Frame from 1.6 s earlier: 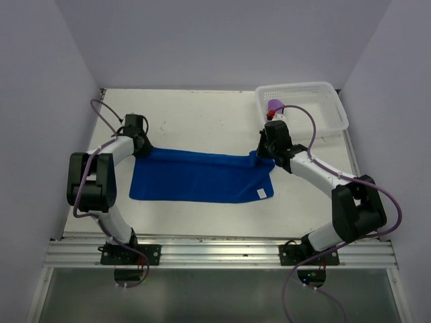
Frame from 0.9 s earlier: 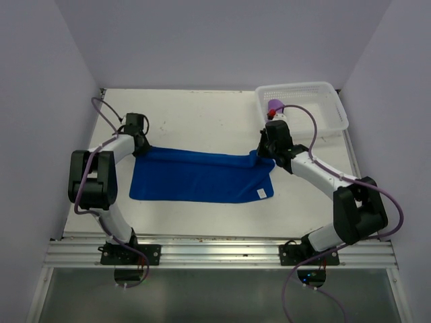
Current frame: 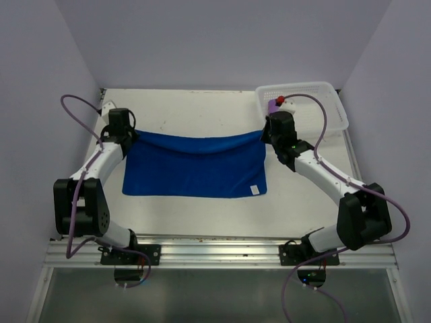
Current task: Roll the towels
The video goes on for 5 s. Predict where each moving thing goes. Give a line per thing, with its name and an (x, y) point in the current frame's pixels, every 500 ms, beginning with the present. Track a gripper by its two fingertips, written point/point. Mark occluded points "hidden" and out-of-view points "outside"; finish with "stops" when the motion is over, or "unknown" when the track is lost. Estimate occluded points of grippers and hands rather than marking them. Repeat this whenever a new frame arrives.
blue towel: (195, 166) (195, 167) (194, 172) (194, 177) stops
robot's left gripper: (130, 136)/(130, 136) (127, 141)/(127, 141) (126, 151)/(126, 151) (124, 165)/(124, 165) (122, 173)/(122, 173) (123, 178)/(124, 177) (118, 178)/(124, 171) (127, 164)/(128, 163) (143, 160)/(143, 160) stops
robot's right gripper: (265, 130)/(265, 130) (264, 131)/(264, 131) (263, 143)/(263, 143) (266, 162)/(266, 162) (264, 174)/(264, 174) (257, 177)/(264, 177) (257, 168)/(260, 168) (232, 168)/(233, 168) (198, 163)/(199, 162) (185, 175)/(186, 175) (185, 181)/(186, 181)

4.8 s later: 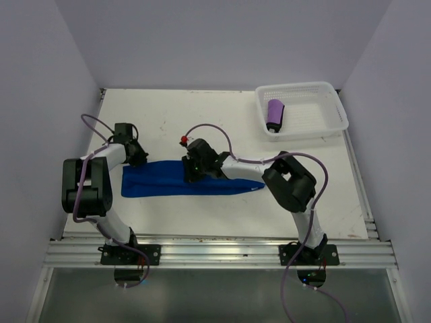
robot's left gripper: (145, 161)/(145, 161) (144, 161)/(144, 161) (143, 162)/(143, 162) (149, 163)/(149, 163) (164, 176)/(164, 176) (165, 174)/(165, 174) (165, 174)/(165, 174) (164, 173)/(164, 173) (159, 176)/(159, 176) (162, 179)/(162, 179) (167, 182)/(167, 182)
robot's right gripper: (185, 180)/(186, 179) (186, 185)/(188, 185) (185, 192)/(187, 191) (185, 191)/(187, 190) (186, 191)/(187, 190) (186, 192)/(188, 191) (190, 198)/(192, 197) (192, 211)/(194, 209) (193, 189)/(193, 189) (194, 181)/(194, 181) (196, 175)/(196, 175)

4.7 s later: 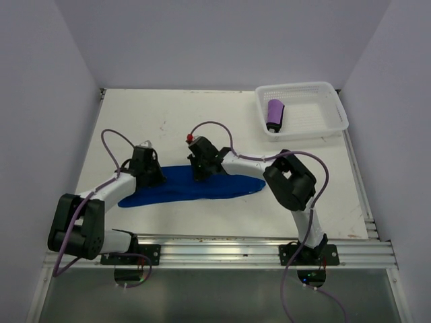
blue towel: (193, 183) (191, 182) (189, 181) (193, 181) (198, 180) (197, 180) (200, 179) (205, 178) (210, 176) stops
robot's left gripper: (165, 179)/(165, 179) (167, 184)/(167, 184) (165, 192)/(165, 192) (163, 197)/(163, 197) (159, 200)/(159, 200) (160, 177)/(160, 177) (155, 167)/(155, 167) (155, 174)/(155, 174) (154, 180)/(154, 180) (146, 189)/(150, 187) (138, 172)/(147, 165)
robot's right gripper: (195, 178)/(195, 178) (196, 174)/(196, 174) (196, 172)/(197, 172) (196, 172)/(197, 172) (196, 172)/(199, 171) (197, 168)/(201, 166) (216, 171)/(218, 171) (230, 169)/(233, 168) stops

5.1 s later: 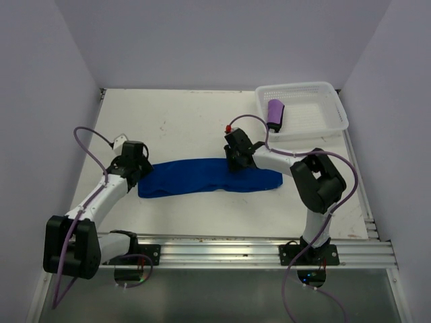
robot's left gripper: (138, 173)/(147, 167) (139, 177)/(145, 173) (137, 171)/(140, 169) (138, 169)/(138, 169) (132, 165)/(132, 165) (137, 161)/(140, 159) (144, 161)/(144, 161) (161, 170)/(161, 170) (160, 166)/(160, 166) stops
robot's right gripper: (230, 169)/(233, 168) (230, 169)/(234, 168) (230, 169)/(234, 168) (230, 169)/(234, 168) (230, 169)/(234, 168) (230, 169)/(234, 168) (230, 170)/(238, 169) (243, 161)/(253, 160) (281, 167)/(291, 170) (277, 164)/(286, 167) (280, 162)/(282, 162)

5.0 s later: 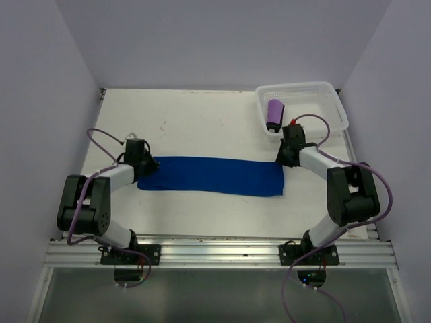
blue towel: (212, 176) (210, 175) (208, 173) (207, 174) (207, 174) (211, 175) (233, 177) (224, 178) (211, 177) (208, 179) (206, 180)
robot's left gripper: (157, 166)/(157, 166) (155, 166)/(155, 166) (151, 169)/(151, 169) (151, 170)/(151, 170) (147, 158)/(149, 157) (141, 153)/(146, 150) (144, 156)/(150, 152) (151, 163)/(156, 160) (157, 182)/(162, 178) stops
robot's right gripper: (280, 161)/(282, 162) (283, 159)/(283, 159) (279, 154)/(288, 157) (273, 175)/(282, 179) (269, 176)/(276, 179) (276, 180)/(276, 180) (303, 165)/(303, 165) (262, 159)/(262, 159) (212, 154)/(212, 154) (192, 176)/(192, 176) (185, 179)/(185, 179)

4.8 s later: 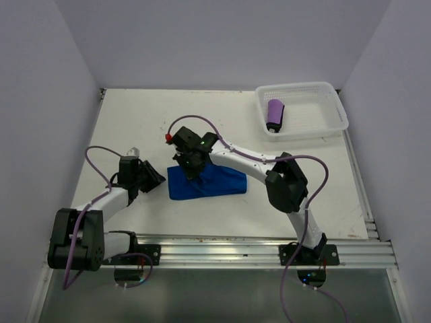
robot's right gripper: (189, 178)/(189, 178) (181, 184)/(181, 184) (172, 185)/(179, 181) (175, 172)/(183, 169) (197, 183)/(204, 181) (190, 189)/(197, 187) (196, 188)/(198, 187) (182, 173)/(182, 173) (178, 172)/(178, 172) (173, 170)/(173, 170) (171, 167)/(179, 162)

